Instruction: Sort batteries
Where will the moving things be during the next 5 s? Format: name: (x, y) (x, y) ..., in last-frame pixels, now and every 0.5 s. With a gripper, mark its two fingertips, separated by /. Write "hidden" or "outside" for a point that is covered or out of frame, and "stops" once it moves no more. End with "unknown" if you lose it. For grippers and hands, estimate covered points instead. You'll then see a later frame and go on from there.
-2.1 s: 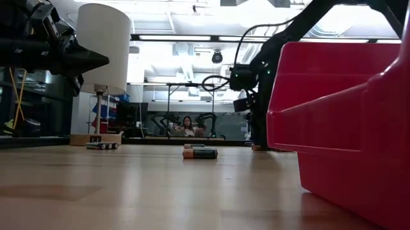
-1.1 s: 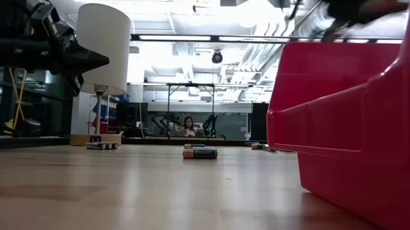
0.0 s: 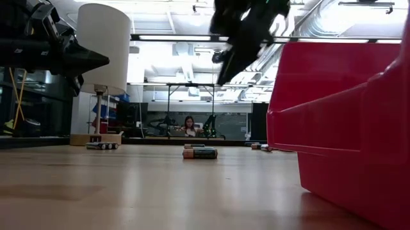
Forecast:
black and copper battery: (199, 151) (199, 151) (199, 151) (158, 87) hidden hidden hidden hidden hidden hidden hidden
robot's left gripper: (109, 62)/(109, 62) (109, 62)/(109, 62) (109, 62)/(109, 62) (109, 62)/(109, 62) (109, 62)/(109, 62) (109, 62)/(109, 62) (109, 62)/(109, 62) (111, 51)/(111, 51) (141, 48)/(141, 47) (86, 115)/(90, 113) (96, 132)/(91, 133)
robot's right gripper: (225, 83)/(219, 87) (205, 139)/(199, 139) (199, 154)/(196, 151) (159, 92)/(160, 93) (88, 1)/(89, 6) outside outside outside (208, 21)/(212, 25) (215, 53)/(217, 58) (211, 47)/(212, 53)

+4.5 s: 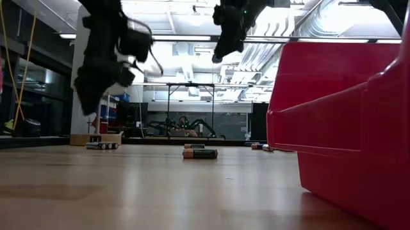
robot's left gripper: (86, 115)/(90, 113) (96, 132)/(91, 133) (89, 145)/(85, 146) (91, 129)/(91, 129) (98, 124)/(98, 123) (85, 148)/(86, 151) (82, 146)/(82, 146) (50, 54)/(49, 51) outside outside outside
robot's right gripper: (215, 53)/(217, 58) (211, 47)/(212, 53) (208, 46)/(210, 52) (209, 47)/(211, 53) (211, 48)/(212, 54) (212, 49)/(213, 54) (212, 49)/(213, 55) (211, 48)/(211, 53) (208, 47)/(209, 51) (205, 44)/(208, 50) (203, 40)/(204, 47)

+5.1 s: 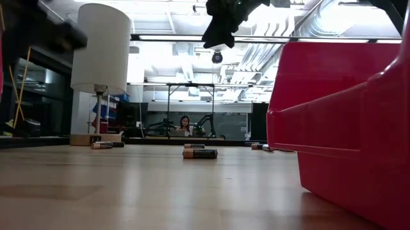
silver battery: hidden hidden hidden hidden hidden hidden (0, 163) (29, 167) (74, 170) (102, 171) (103, 173)
robot's left gripper: outside outside outside outside outside outside (5, 142)/outside (134, 81)/(99, 82) (129, 124)/(83, 136) (129, 170)/(78, 185) (102, 193)/(63, 199)
robot's right gripper: (203, 41)/(205, 47) (204, 41)/(204, 47) (204, 41)/(204, 47) (204, 41)/(204, 47) (204, 41)/(204, 47) (204, 41)/(204, 47) (204, 41)/(204, 47) (214, 30)/(216, 37) outside outside outside

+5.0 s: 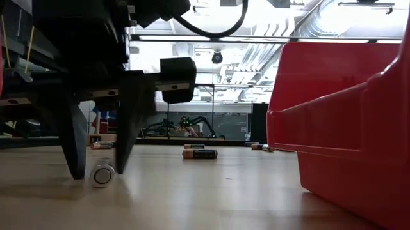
silver battery: (103, 173) (137, 133) hidden hidden hidden hidden hidden hidden hidden hidden hidden
robot's left gripper: (102, 193)/(63, 199) (125, 159)/(118, 159) outside outside outside (133, 58)/(127, 42) (34, 57)/(8, 26) outside outside outside outside
robot's right gripper: outside outside outside outside outside (237, 25)/(240, 29) (235, 36)/(237, 41) (233, 30)/(233, 36) (231, 27)/(231, 33) (232, 32)/(233, 37) (231, 31)/(232, 36)

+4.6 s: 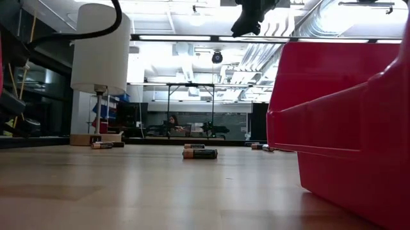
robot's left gripper: outside outside outside outside outside outside outside outside outside outside (127, 22)/(120, 7)
robot's right gripper: (232, 31)/(232, 37) (231, 31)/(232, 36) (231, 31)/(232, 36) (230, 30)/(231, 36) (229, 30)/(230, 35) (228, 29)/(230, 35) (228, 30)/(230, 36) (228, 30)/(230, 36) (228, 30)/(229, 35) (230, 31)/(231, 36) (236, 23)/(234, 32)

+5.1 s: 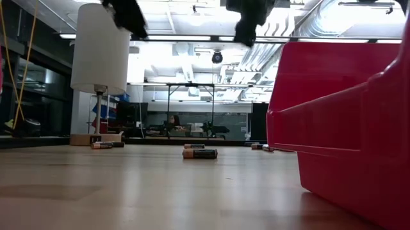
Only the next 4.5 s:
robot's left gripper: (147, 39)/(145, 29) (180, 62)/(185, 50) (177, 70)/(182, 58) (176, 71)/(181, 60) (175, 72)/(181, 61) (173, 74)/(179, 64) (172, 74)/(179, 64) (172, 74)/(179, 65) (171, 76)/(178, 66) (169, 78)/(177, 69)
robot's right gripper: (236, 31)/(234, 41) (268, 122)/(274, 125) (288, 136)/(294, 136) (291, 151)/(297, 151) (305, 143)/(307, 143) (335, 8)/(335, 14) outside (308, 59)/(310, 71) (283, 134)/(295, 136) (285, 157)/(294, 156)

